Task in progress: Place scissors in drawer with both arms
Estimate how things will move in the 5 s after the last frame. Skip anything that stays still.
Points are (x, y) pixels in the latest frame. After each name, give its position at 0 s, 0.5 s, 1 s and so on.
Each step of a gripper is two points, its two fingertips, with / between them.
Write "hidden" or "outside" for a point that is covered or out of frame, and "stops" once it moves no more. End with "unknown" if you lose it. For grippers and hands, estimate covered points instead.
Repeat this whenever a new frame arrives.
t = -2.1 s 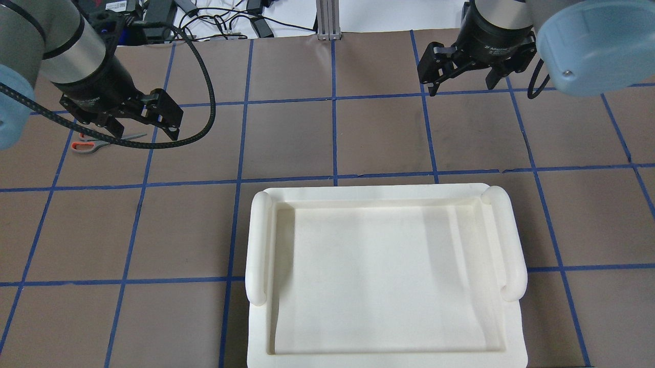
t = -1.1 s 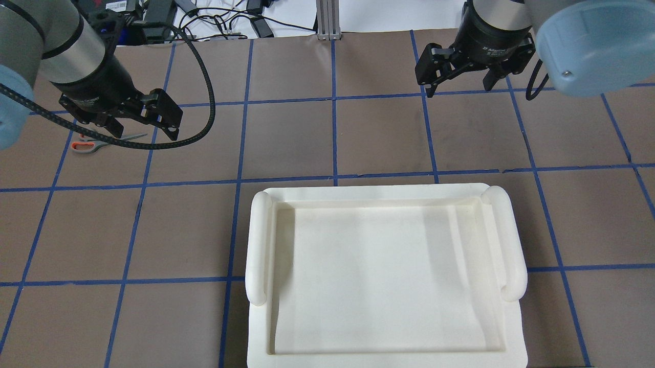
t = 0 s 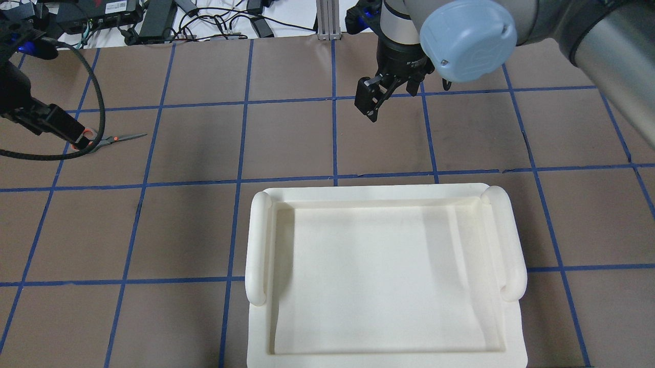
robot's left gripper: (48, 132)/(88, 146) (52, 135)/(79, 156) (69, 127)/(85, 153) (82, 130)/(90, 158) (94, 124)/(92, 154) (102, 124)/(99, 153) (113, 128)/(110, 155) stops
robot's right gripper: (373, 117)/(410, 94) (362, 142)/(387, 113) (356, 162)/(375, 132) (351, 164)/(363, 132) (359, 175)/(362, 142) (369, 185)/(369, 152) (366, 189)/(365, 156) (366, 193)/(365, 161) (367, 196)/(366, 164) (367, 201)/(366, 168) (367, 203)/(365, 170)

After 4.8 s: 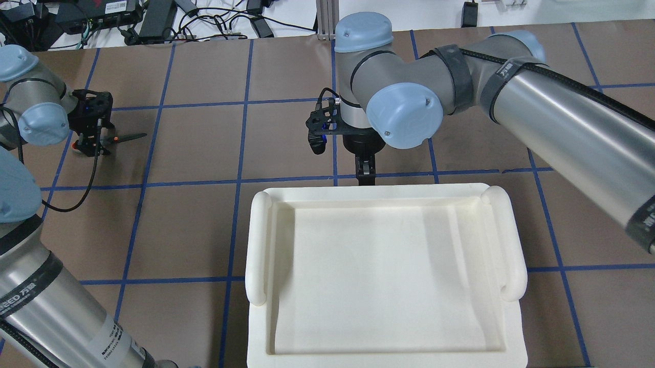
orange-and-grey scissors: (105, 140) (104, 140) (100, 130) (92, 122) (88, 118) (91, 119) stops
wooden drawer with white handle: hidden hidden hidden hidden hidden (366, 241) hidden hidden (363, 216) (360, 195) (361, 186)
cabinet with white tray top: (386, 278) (386, 278) (386, 278) (386, 278) (386, 278) (386, 278) (383, 266) (380, 256) (384, 271) (386, 276) (386, 277)
robot's left gripper: (113, 129)/(110, 153) (106, 137)/(105, 147) (104, 129)/(103, 139) (100, 117)/(97, 128) (92, 114)/(89, 125) (99, 115)/(94, 126) stops
robot's right gripper: (367, 202)/(365, 170) (366, 203)/(365, 170) (366, 202)/(364, 170) (367, 203)/(365, 171) (367, 202)/(365, 170) (364, 196)/(361, 163) (359, 187)/(356, 154) (356, 179)/(352, 146) (357, 168)/(354, 135) (352, 146)/(349, 113) (353, 137)/(351, 105)

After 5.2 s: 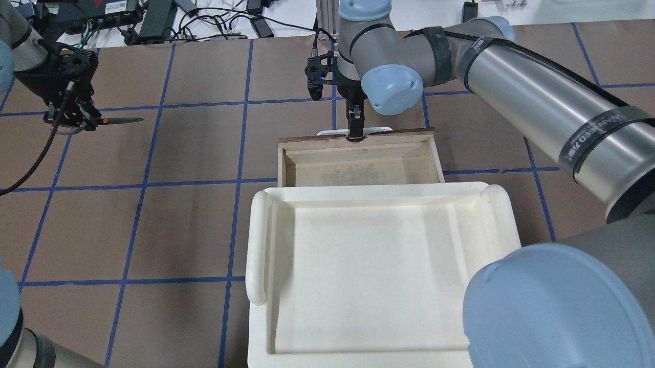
orange-and-grey scissors: (94, 122) (96, 123) (97, 124) (98, 124) (121, 121) (161, 117) (206, 116) (255, 124) (289, 143) (318, 166) (335, 180)
robot's left gripper: (99, 118)/(94, 130) (100, 119)/(95, 130) (100, 120)/(96, 131) (103, 121)/(98, 132) (123, 117)/(118, 128) (166, 112)/(162, 123) (210, 110)/(207, 122) (258, 119)/(256, 131) (301, 136)/(300, 149) (328, 163)/(327, 176) (332, 177)/(332, 190)
robot's right gripper: (353, 136)/(352, 104) (354, 133)/(352, 102) (354, 125)/(355, 92) (353, 113)/(363, 79) (375, 98)/(396, 66) (391, 90)/(424, 64) (401, 95)/(442, 75) (421, 103)/(468, 88) (435, 110)/(485, 99) (440, 112)/(493, 104) (444, 114)/(498, 108)

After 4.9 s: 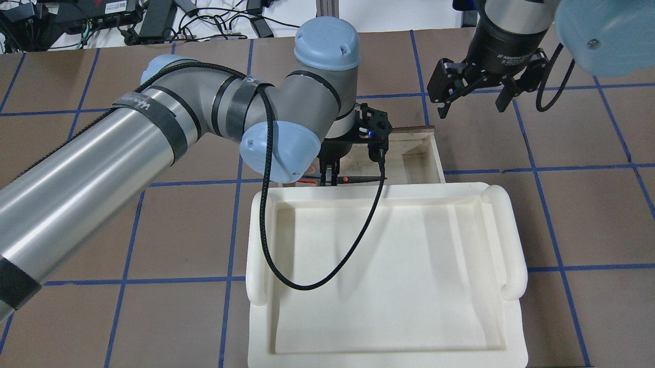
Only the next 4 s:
robot's left gripper: (332, 175)/(331, 188) (334, 179)/(334, 192) (334, 176)/(334, 193) (331, 159)/(333, 185) (290, 115)/(307, 140) (215, 87)/(258, 103) (169, 94)/(218, 97) (151, 105)/(200, 105) (137, 107)/(186, 106)

